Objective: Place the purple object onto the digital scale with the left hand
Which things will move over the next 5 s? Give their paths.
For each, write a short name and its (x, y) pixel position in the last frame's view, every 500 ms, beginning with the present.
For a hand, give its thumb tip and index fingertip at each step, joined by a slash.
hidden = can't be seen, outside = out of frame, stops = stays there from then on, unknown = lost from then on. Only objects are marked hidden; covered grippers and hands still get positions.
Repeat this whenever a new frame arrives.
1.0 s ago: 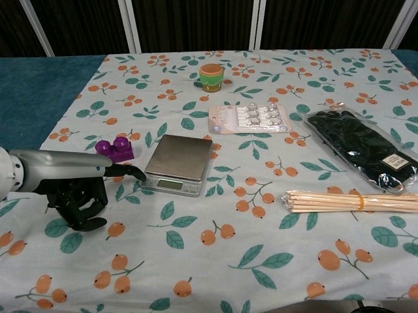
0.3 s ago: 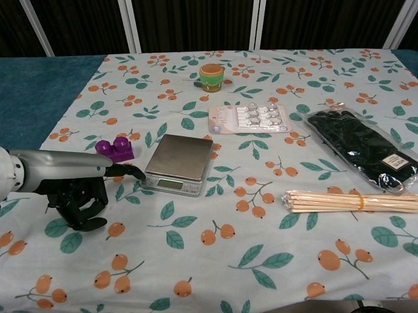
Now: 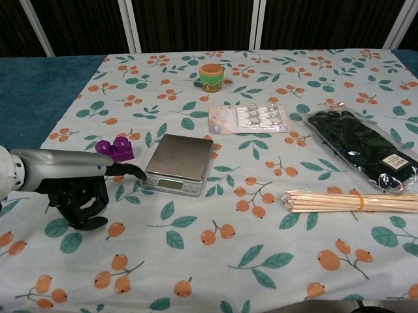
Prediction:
left robot hand: (107, 220)/(145, 179) (106, 221)/(145, 179) (106, 223)/(146, 178) (105, 224)/(146, 179) (107, 221)/(146, 174) (126, 167)/(160, 97) (106, 136)/(123, 75) (102, 151)/(118, 100) (106, 164)/(123, 117) (110, 164)/(124, 127) (114, 163)/(125, 136)

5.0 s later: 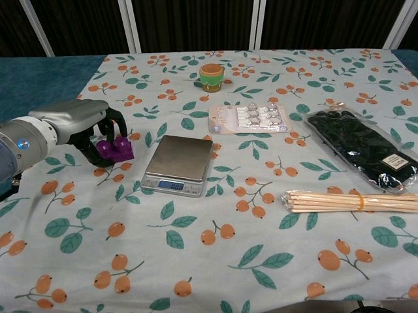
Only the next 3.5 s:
purple toy block: (115, 151) (120, 147) (133, 132) (162, 133) (175, 147) (175, 153) stops
left robot hand: (114, 163)/(125, 136) (121, 160)/(129, 132) (134, 145)/(142, 116) (161, 147)/(172, 118) (171, 159)/(190, 121) (141, 143)/(170, 79) (99, 112)/(131, 36) outside

